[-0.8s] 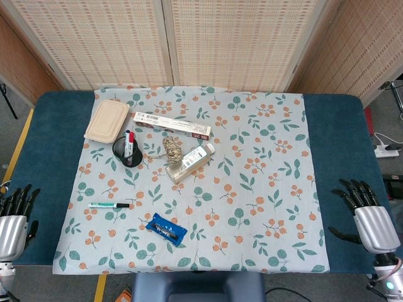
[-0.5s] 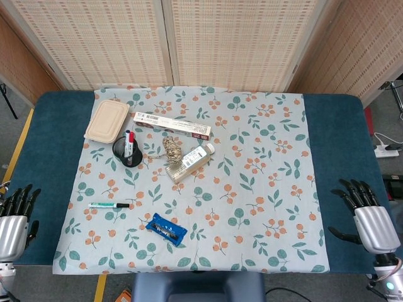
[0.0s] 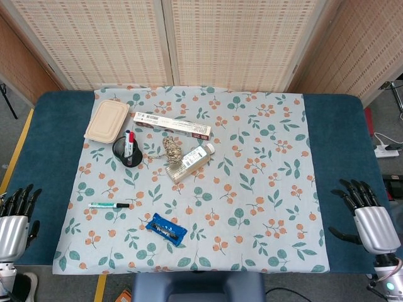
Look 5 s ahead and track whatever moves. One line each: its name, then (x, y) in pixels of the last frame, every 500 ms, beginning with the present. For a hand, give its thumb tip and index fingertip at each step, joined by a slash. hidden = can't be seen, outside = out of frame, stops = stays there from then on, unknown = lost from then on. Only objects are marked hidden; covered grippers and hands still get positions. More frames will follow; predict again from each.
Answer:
green and white marker with black cap: (109, 205) (109, 205) (109, 205) (109, 205) (109, 205) (109, 205) (109, 205) (109, 206) (107, 200) (98, 176) (100, 148)
left hand: (38, 221)/(42, 189) (42, 221)/(45, 189) (78, 216)/(86, 188) (117, 208)/(127, 193) (117, 207)/(124, 193) (117, 209)/(124, 197) (117, 210)/(125, 200) (118, 209)/(124, 201) (117, 204)/(122, 198) (103, 179)/(108, 171) (101, 149)/(106, 140)
right hand: (329, 228)/(331, 191) (329, 228)/(331, 191) (331, 227)/(333, 191) (332, 226)/(335, 190) (333, 226)/(336, 190) (333, 226)/(337, 189) (334, 226)/(338, 189) (334, 226)/(338, 189) (334, 226)/(338, 189) (335, 226)/(339, 189) (338, 224)/(344, 187)

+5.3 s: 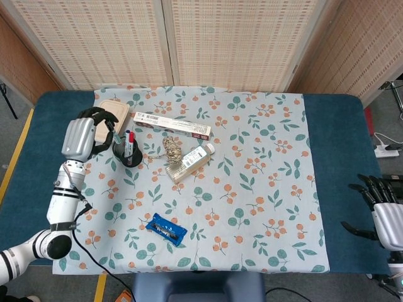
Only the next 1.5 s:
green and white marker with black cap: (113, 133) (123, 142) (127, 153) (129, 152)
left hand: (111, 131)/(118, 122) (121, 136)/(127, 128) (122, 151)/(127, 116) (91, 168)/(97, 133)

